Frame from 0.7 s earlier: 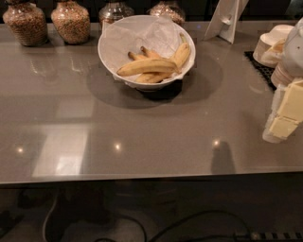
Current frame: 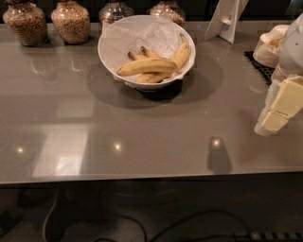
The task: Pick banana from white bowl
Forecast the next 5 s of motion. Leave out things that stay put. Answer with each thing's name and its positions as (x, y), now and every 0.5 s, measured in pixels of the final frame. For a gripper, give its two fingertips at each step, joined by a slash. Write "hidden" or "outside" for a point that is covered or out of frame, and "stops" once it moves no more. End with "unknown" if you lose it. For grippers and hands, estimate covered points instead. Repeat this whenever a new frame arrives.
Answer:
robot gripper: (260, 132)/(260, 49) (239, 108)/(248, 31) (218, 85)/(236, 13) (200, 73)/(216, 5) (196, 74)/(211, 6) (178, 77)/(187, 16) (163, 78)/(168, 27) (155, 65)/(156, 43) (151, 68)/(153, 46) (148, 73)/(152, 47) (151, 76)/(155, 50)

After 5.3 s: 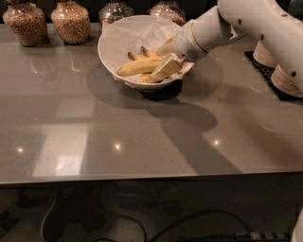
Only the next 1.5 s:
yellow banana: (148, 66) (149, 65) (153, 59) (158, 52)
robot gripper: (153, 77)/(158, 52) (156, 75)/(161, 56) (158, 68)/(164, 50) (160, 62)/(166, 43)

